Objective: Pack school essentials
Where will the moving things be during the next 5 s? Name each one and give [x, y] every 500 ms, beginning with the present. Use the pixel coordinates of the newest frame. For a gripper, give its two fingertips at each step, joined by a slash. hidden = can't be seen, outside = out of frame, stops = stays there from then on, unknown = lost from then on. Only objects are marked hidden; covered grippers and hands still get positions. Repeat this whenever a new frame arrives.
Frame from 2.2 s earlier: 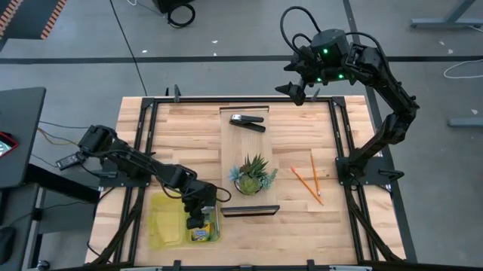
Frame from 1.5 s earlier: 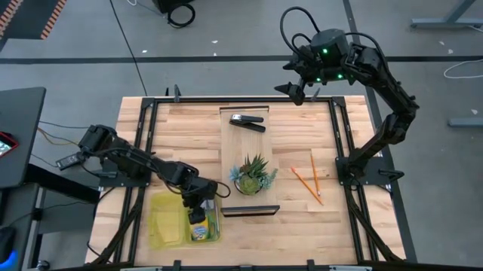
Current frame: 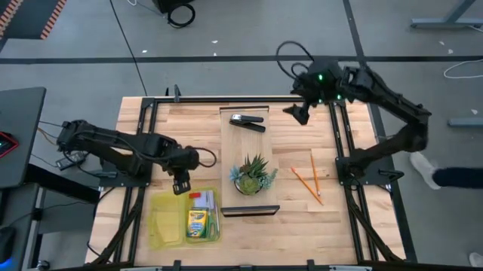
orange pencil with eraser cap: [307, 186] [307, 186] [307, 186] [307, 186] [308, 186] [308, 185] [311, 182] [313, 179] [312, 178] [310, 171] [306, 159]
robot's left gripper: [187, 173]/[188, 180] [186, 162]/[188, 168] [186, 147]/[189, 153] [182, 133]/[184, 138] [181, 133]/[184, 137] [180, 134]/[183, 138] [180, 134]/[183, 138] [181, 134]/[183, 139] [181, 134]/[183, 139] [183, 140]/[185, 144] [196, 131]/[197, 138]
robot's right gripper: [283, 111]/[289, 94] [290, 148]/[298, 134] [295, 158]/[302, 149] [292, 173]/[297, 163] [294, 174]/[299, 165] [296, 172]/[299, 167] [297, 171]/[298, 168] [297, 170]/[298, 168] [297, 169]/[298, 168] [295, 161]/[297, 159] [287, 142]/[288, 141]

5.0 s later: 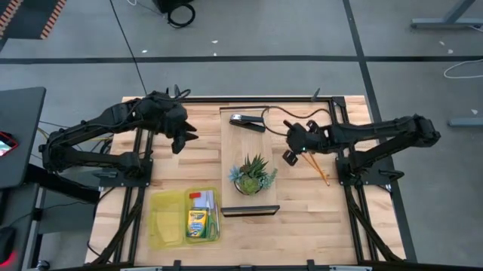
orange pencil with eraser cap: [306, 159] [292, 125] [278, 115] [263, 116] [248, 117] [239, 117] [239, 115] [237, 112] [235, 109] [229, 106] [211, 103]
robot's left gripper: [196, 131]/[197, 138] [204, 123]/[206, 129] [221, 123]/[222, 129] [236, 118]/[238, 125] [240, 121]/[241, 128] [241, 121]/[241, 126] [241, 122]/[241, 124] [241, 123]/[241, 124] [241, 122]/[241, 123] [233, 113]/[233, 114] [216, 114]/[216, 115]
robot's right gripper: [287, 142]/[288, 141] [279, 109]/[281, 107] [270, 96]/[271, 94] [255, 97]/[256, 95] [239, 100]/[240, 99] [237, 97]/[238, 95] [238, 94]/[239, 92] [238, 94]/[239, 92] [237, 99]/[239, 93] [255, 96]/[259, 87] [266, 88]/[270, 79]

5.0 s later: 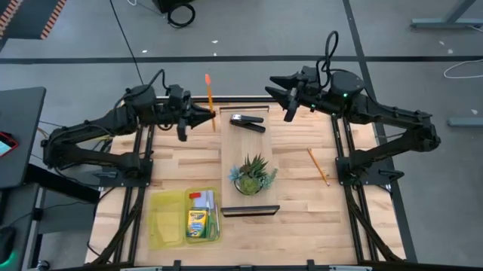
orange pencil with eraser cap: [211, 103] [199, 126] [195, 158] [198, 177] [202, 196] [206, 215] [211, 215] stops
robot's left gripper: [216, 114]/[216, 115] [201, 136]/[201, 137] [193, 163]/[192, 165] [201, 178]/[200, 180] [207, 190]/[205, 191] [206, 204]/[204, 205] [214, 207]/[212, 207] [211, 205]/[209, 206] [213, 201]/[212, 202] [206, 204]/[205, 204] [212, 203]/[210, 204]

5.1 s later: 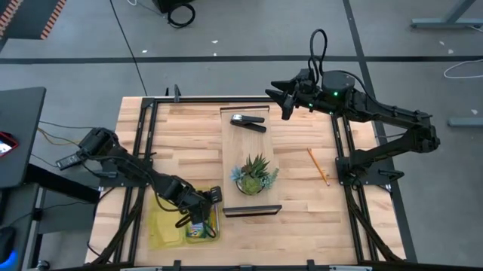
robot's left gripper: [213, 203]/[212, 204] [212, 204]/[211, 205] [214, 205]/[211, 206] [214, 203]/[208, 205] [198, 193]/[195, 195] [190, 171]/[189, 172] [195, 151]/[195, 152] [202, 143]/[202, 144] [204, 140]/[204, 141] [203, 141]/[203, 141] [199, 137]/[199, 137]
robot's right gripper: [266, 91]/[271, 84] [266, 91]/[271, 84] [266, 91]/[271, 84] [266, 99]/[271, 91] [270, 107]/[275, 99] [278, 114]/[283, 106] [284, 132]/[290, 125] [301, 146]/[308, 141] [306, 152]/[313, 147] [305, 152]/[310, 149] [307, 153]/[308, 152]

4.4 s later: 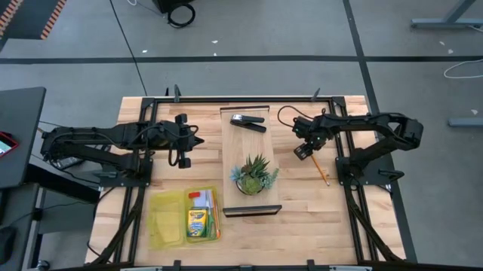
orange pencil: [318, 167] [319, 167] [320, 167] [318, 167] [312, 158] [306, 135] [302, 114] [288, 102] [264, 97] [238, 112] [229, 119]
robot's left gripper: [203, 140]/[203, 141] [200, 139]/[200, 140] [195, 131]/[195, 132] [196, 129]/[196, 132] [197, 127]/[198, 130] [198, 125]/[199, 129] [199, 122]/[201, 126] [204, 119]/[206, 123] [216, 120]/[218, 122] [223, 119]/[227, 125] [226, 117]/[229, 122]
robot's right gripper: [306, 153]/[311, 149] [307, 154]/[308, 153] [307, 152]/[307, 152] [306, 151]/[307, 150] [303, 139]/[304, 139] [298, 114]/[298, 114] [297, 90]/[298, 90] [286, 79]/[287, 79] [263, 74]/[263, 73] [232, 88]/[233, 87] [224, 96]/[224, 95]

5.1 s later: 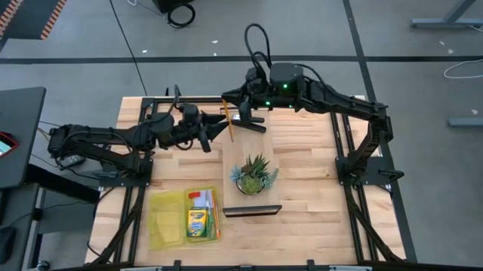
orange pencil: [228, 120] [228, 123] [227, 123] [227, 123] [224, 120] [211, 115] [201, 120] [197, 134] [194, 154] [192, 181] [181, 190]
robot's left gripper: [226, 116]/[229, 122] [226, 117]/[229, 122] [228, 121]/[229, 124] [228, 122]/[229, 124] [226, 120]/[226, 121] [213, 112]/[214, 113] [202, 116]/[202, 118] [197, 127]/[198, 128] [194, 157]/[193, 158] [194, 181]/[194, 183] [186, 191]/[185, 193]
robot's right gripper: [223, 97]/[223, 96] [222, 101]/[222, 100] [221, 102]/[221, 101] [220, 104]/[221, 101] [221, 107]/[223, 98] [240, 91]/[242, 82] [282, 66]/[286, 57] [310, 68]/[314, 61] [309, 88]/[313, 83] [309, 90]/[312, 85] [308, 91]/[311, 86]

